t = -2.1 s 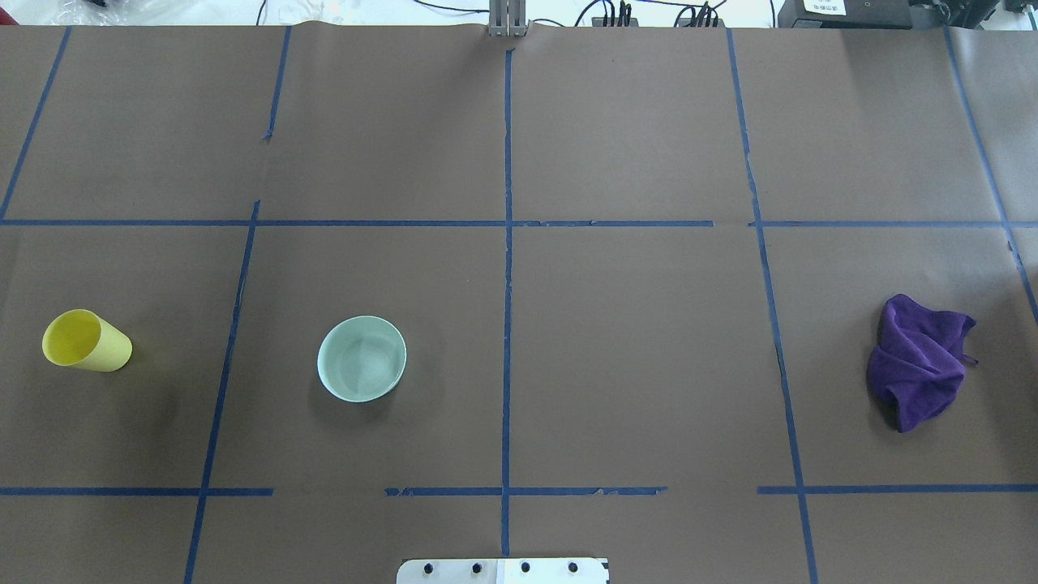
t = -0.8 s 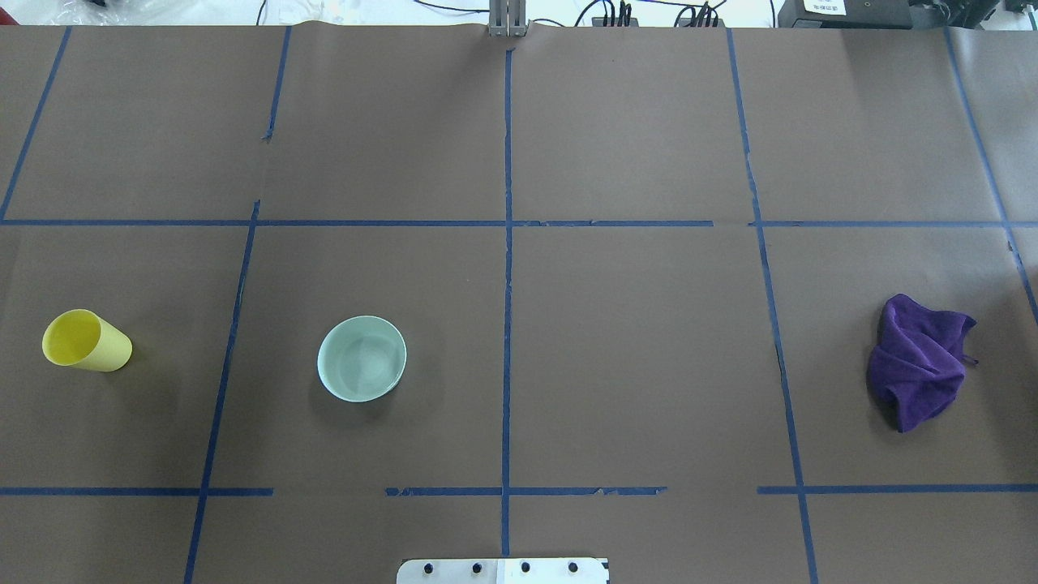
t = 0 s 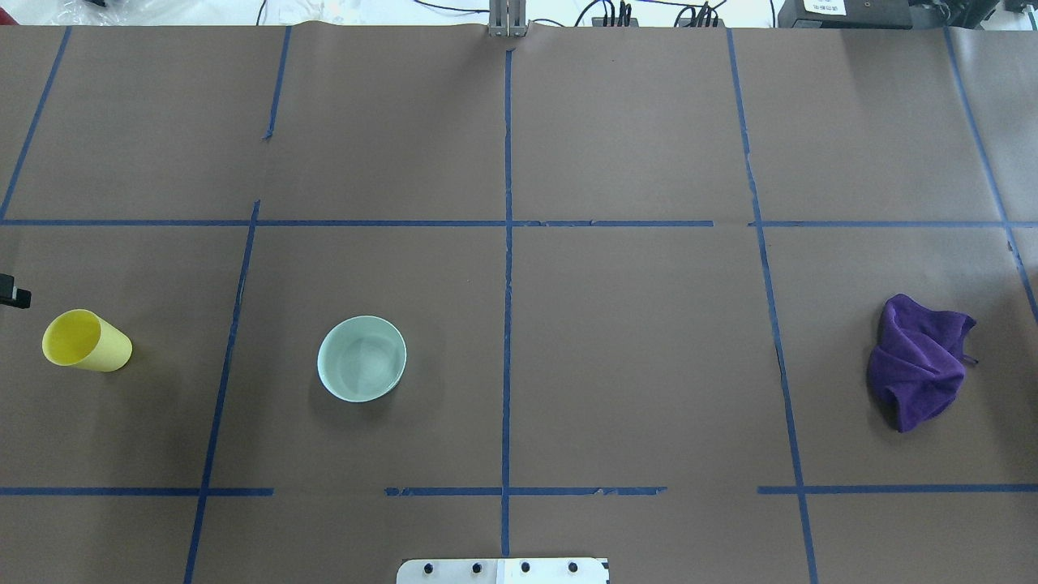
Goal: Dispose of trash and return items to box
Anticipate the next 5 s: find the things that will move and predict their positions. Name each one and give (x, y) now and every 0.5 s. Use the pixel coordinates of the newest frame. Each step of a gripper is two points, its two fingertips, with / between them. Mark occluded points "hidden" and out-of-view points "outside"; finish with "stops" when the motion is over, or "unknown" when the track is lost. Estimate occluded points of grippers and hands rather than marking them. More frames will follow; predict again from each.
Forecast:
left gripper: (29, 300)/(0, 315) (66, 318)/(22, 332) (79, 332)/(34, 345) (83, 342)/(39, 354) (71, 347)/(56, 351) (57, 330)/(46, 334) outside outside outside outside outside
right gripper: outside outside outside outside outside outside outside (994, 221)/(1036, 225) (960, 272)/(1019, 278) (911, 320)/(968, 333) (900, 365)/(952, 376)

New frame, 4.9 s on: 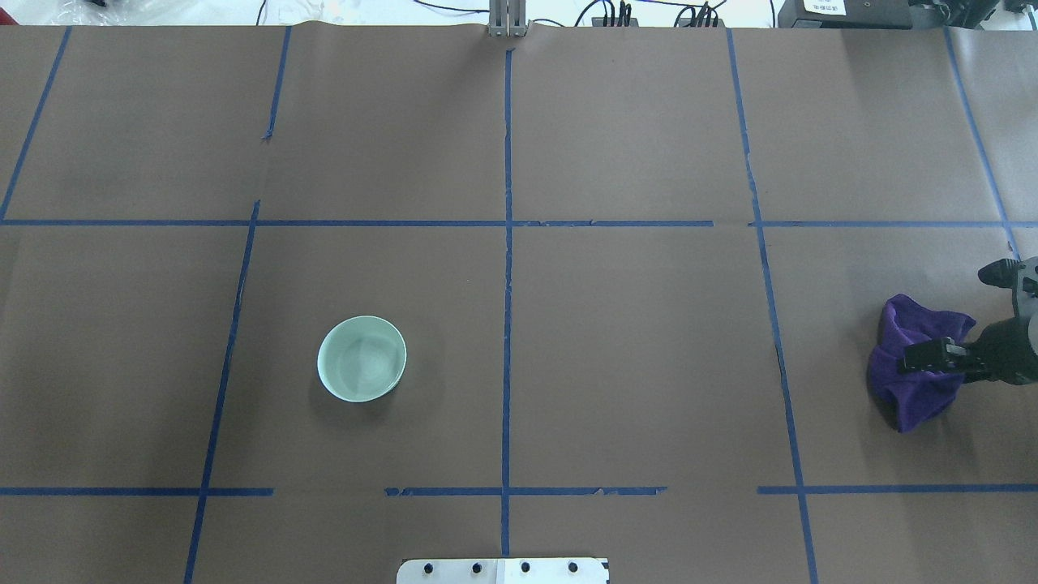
purple cloth: (920, 359) (918, 360) (916, 358) (910, 332) (940, 289) (975, 242) (1003, 198) (1026, 165) (1033, 162) hidden hidden
right gripper: (900, 363)/(952, 375) (902, 374)/(946, 383) (912, 365)/(922, 371) (923, 321)/(931, 327) (964, 272)/(973, 278) outside outside outside outside outside outside

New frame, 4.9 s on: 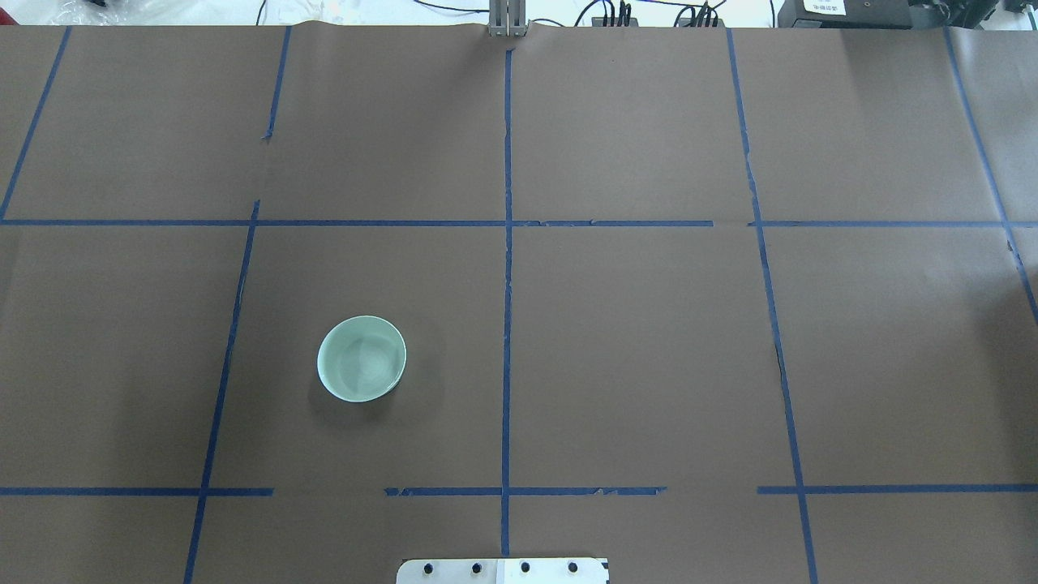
left gripper: outside outside (152, 177)/(88, 201) (207, 214)/(142, 237) (276, 264)/(211, 285) (299, 286)/(239, 307) (322, 307)/(267, 329) (336, 326)/(280, 345) (350, 340)/(297, 358) (356, 349)/(319, 363) (352, 353)/(341, 360)

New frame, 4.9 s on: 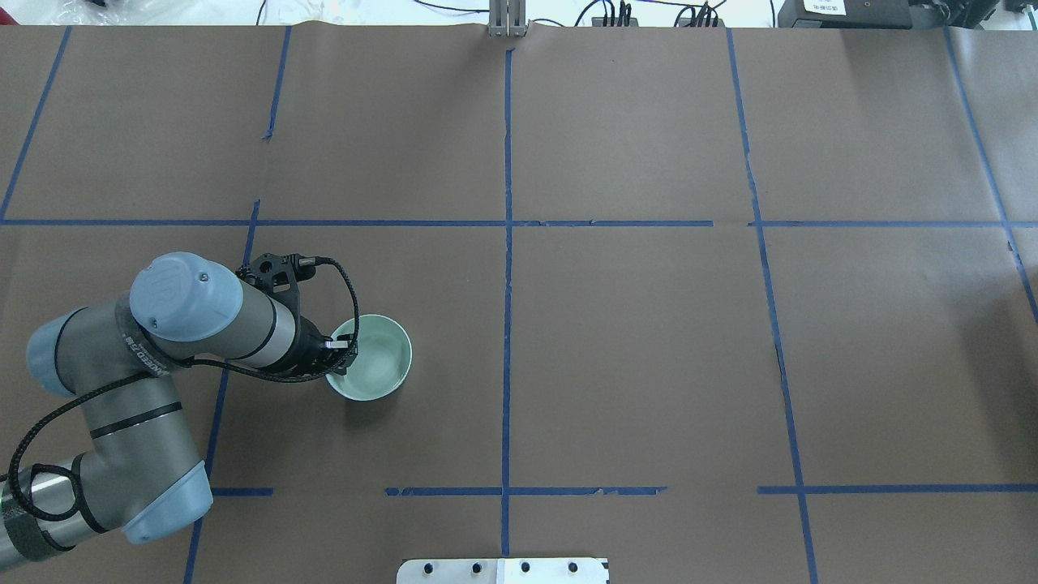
pale green bowl: (368, 357) (345, 322) (250, 214) (126, 175) hidden hidden hidden hidden hidden hidden hidden
left gripper: (354, 355)/(342, 362) (324, 320)/(313, 329) (222, 216)/(214, 225) (94, 172)/(85, 181) outside outside outside outside outside outside outside

